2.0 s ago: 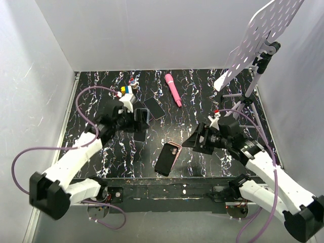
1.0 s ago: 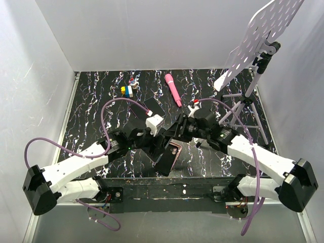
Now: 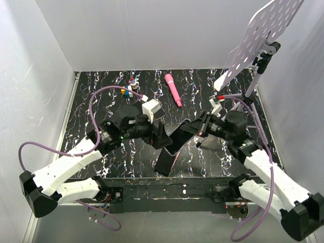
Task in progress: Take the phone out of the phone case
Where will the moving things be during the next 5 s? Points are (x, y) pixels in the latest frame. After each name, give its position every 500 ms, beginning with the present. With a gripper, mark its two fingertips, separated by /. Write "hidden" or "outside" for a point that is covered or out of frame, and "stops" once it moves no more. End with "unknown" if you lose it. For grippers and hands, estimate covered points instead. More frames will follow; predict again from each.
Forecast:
dark-screen smartphone: (178, 137) (186, 136) (186, 135) (189, 128) (186, 127) (181, 129) (179, 130) (179, 124) (176, 121) (173, 119) (172, 120)
clear phone case with white ring: (178, 137) (186, 136) (186, 135) (189, 128) (186, 127) (181, 129) (179, 130) (179, 124) (176, 121) (173, 119) (172, 120)
robot's left gripper: (161, 132)/(172, 141) (167, 143)/(171, 147) (173, 147)/(174, 148) (176, 143)/(177, 143) (175, 143)/(175, 143) (172, 148)/(172, 149) (172, 152)/(172, 152) (175, 144)/(175, 144) (174, 141)/(174, 141) (174, 135)/(174, 135) (171, 133)/(172, 134)
robot's right gripper: (181, 127)/(182, 127) (189, 125)/(189, 125) (189, 124)/(189, 124) (186, 127)/(186, 127) (184, 125)/(183, 125) (178, 128)/(177, 128) (173, 126)/(173, 127) (173, 118)/(172, 118) (169, 114)/(169, 115) (169, 111)/(168, 112) (167, 112)/(166, 112)

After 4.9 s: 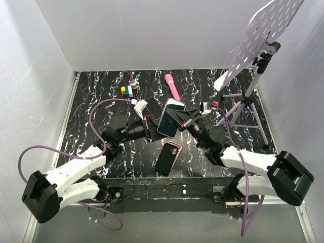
dark-screen smartphone: (171, 118) (176, 130) (183, 128) (184, 127) (184, 127) (184, 126) (184, 125) (183, 124) (182, 123) stops
clear phone case with white ring: (171, 118) (176, 130) (183, 128) (184, 127) (184, 127) (184, 126) (184, 125) (183, 124) (182, 123) stops
robot's left gripper: (170, 132)/(171, 132) (163, 139)/(169, 145) (157, 145)/(162, 152) (170, 146)/(168, 145) (174, 147)/(170, 144) (175, 146)/(173, 141) (173, 146)/(172, 142) (175, 143)/(174, 137) (175, 143)/(174, 135) (172, 142)/(170, 132) (171, 136)/(171, 129)
robot's right gripper: (166, 111)/(165, 111) (169, 124)/(169, 124) (178, 120)/(178, 120) (178, 119)/(178, 120) (178, 119)/(178, 119) (178, 118)/(178, 119) (178, 118)/(179, 118) (177, 117)/(177, 118) (176, 117)/(177, 117) stops

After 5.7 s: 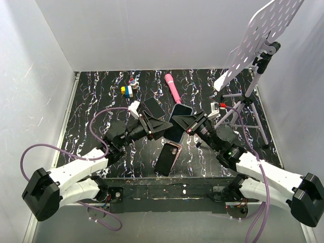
dark-screen smartphone: (178, 123) (175, 122) (171, 122) (165, 114) (162, 111) (153, 114) (139, 118) (129, 120) stops
clear phone case with white ring: (178, 123) (175, 122) (171, 122) (165, 114) (162, 111) (168, 115) (178, 119) (183, 128) (174, 144) (169, 155) (169, 158)
robot's left gripper: (172, 127)/(173, 124) (173, 131)/(173, 130) (170, 128)/(170, 128) (161, 118)/(161, 117) (161, 118)/(161, 118) (160, 119)/(160, 118) (150, 118)/(150, 117) (130, 124)/(131, 123) (131, 120)/(132, 119) (130, 126)/(135, 113) (127, 129)/(133, 115)
robot's right gripper: (172, 117)/(173, 118) (168, 118)/(168, 118) (162, 121)/(164, 123) (167, 139)/(168, 139) (166, 130)/(167, 130) (165, 125)/(165, 125) (182, 130)/(182, 130) (185, 140)/(185, 140) (174, 157)/(174, 157) (171, 165)/(171, 165) (170, 165)/(171, 166)

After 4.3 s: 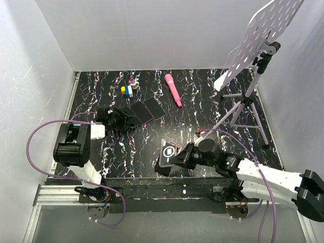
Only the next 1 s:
robot's left gripper: (131, 125)/(135, 117) (127, 129)/(133, 115) (126, 128)/(133, 114)
robot's right gripper: (170, 161)/(170, 161) (171, 166)/(171, 166) (166, 161)/(174, 168)

